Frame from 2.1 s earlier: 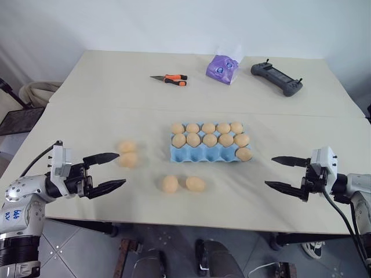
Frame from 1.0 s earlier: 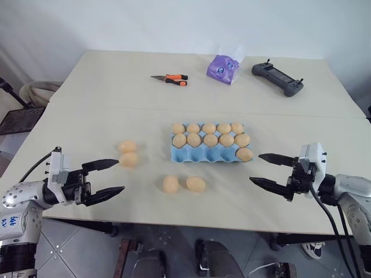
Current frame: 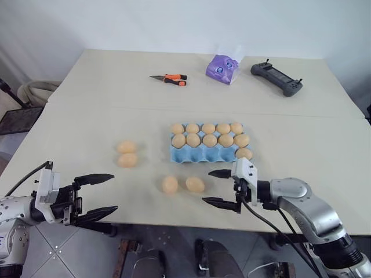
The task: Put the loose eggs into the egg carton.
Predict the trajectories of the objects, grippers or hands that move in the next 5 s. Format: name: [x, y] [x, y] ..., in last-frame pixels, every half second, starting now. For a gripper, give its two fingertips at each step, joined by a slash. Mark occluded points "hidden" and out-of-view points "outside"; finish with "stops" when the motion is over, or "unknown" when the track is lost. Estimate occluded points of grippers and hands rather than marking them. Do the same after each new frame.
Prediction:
brown egg: [195, 184] [194, 184] [194, 180] [202, 163] [222, 142] [223, 146] [225, 153] stops
left gripper: [114, 176]/[118, 207] [115, 175]/[121, 206] [115, 174]/[121, 204] [116, 171]/[122, 201] [118, 166]/[124, 196] [116, 162]/[123, 191] [113, 160]/[121, 188] [107, 160]/[116, 186] [102, 160]/[110, 186] [97, 168]/[105, 196] [101, 171]/[111, 200]
right gripper: [208, 174]/[202, 199] [199, 172]/[193, 195] [195, 171]/[190, 188] [205, 159]/[199, 170] [226, 139]/[217, 149] [228, 139]/[218, 154] [233, 142]/[225, 165] [251, 158]/[248, 185] [264, 169]/[263, 197] [214, 159]/[209, 185] [184, 169]/[180, 195]

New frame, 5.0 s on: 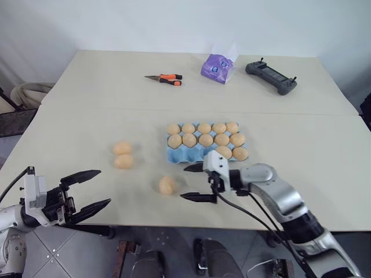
brown egg: [167, 185] [167, 185] [167, 181] [174, 160] [199, 148] [210, 147] [211, 150] [212, 150] stops
blue egg carton: [206, 144] [206, 144] [206, 144] [207, 143] [208, 142] [209, 141] [210, 141] [211, 141] stops
left gripper: [101, 171]/[111, 200] [100, 172]/[112, 200] [101, 170]/[113, 198] [101, 168]/[113, 195] [103, 165]/[115, 191] [103, 163]/[116, 188] [93, 157]/[109, 181] [64, 158]/[88, 176] [37, 171]/[68, 182] [55, 167]/[87, 173] [99, 153]/[126, 154]
right gripper: [184, 169]/[180, 195] [166, 173]/[162, 199] [167, 172]/[163, 191] [177, 152]/[170, 168] [202, 140]/[195, 154] [213, 136]/[204, 153] [221, 136]/[214, 160] [247, 145]/[243, 170] [272, 153]/[269, 177] [276, 149]/[272, 172] [272, 150]/[268, 172]

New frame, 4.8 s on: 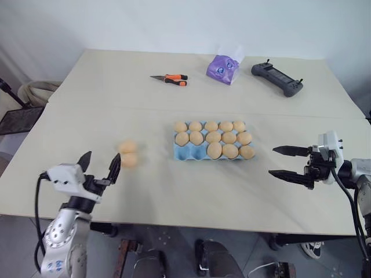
brown egg: [128, 160] [129, 158] [130, 158] [154, 144] [192, 136] [200, 147] [200, 151] stops
left gripper: [91, 151]/[119, 153] [112, 156]/[136, 156] [119, 157]/[137, 155] [145, 141]/[161, 145] [183, 132]/[198, 138] [192, 129]/[210, 141] [168, 137]/[189, 148] [127, 150]/[152, 157] [87, 163]/[114, 166] [92, 147]/[117, 151] [112, 138]/[133, 145]
right gripper: [272, 149]/[268, 171] [271, 151]/[267, 173] [270, 152]/[266, 174] [270, 152]/[265, 174] [274, 154]/[268, 177] [277, 154]/[269, 177] [275, 153]/[268, 175] [272, 150]/[267, 172] [269, 148]/[265, 170] [264, 153]/[261, 176] [265, 155]/[261, 177]

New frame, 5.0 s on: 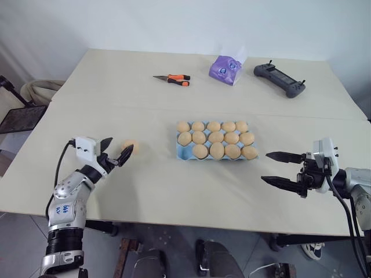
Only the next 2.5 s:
brown egg: [130, 147] [130, 143] [163, 134] [183, 140] [185, 148] [184, 150]
left gripper: [112, 138]/[133, 145] [123, 141]/[137, 145] [155, 132]/[168, 140] [177, 135]/[188, 146] [178, 137]/[192, 153] [145, 127]/[160, 145]

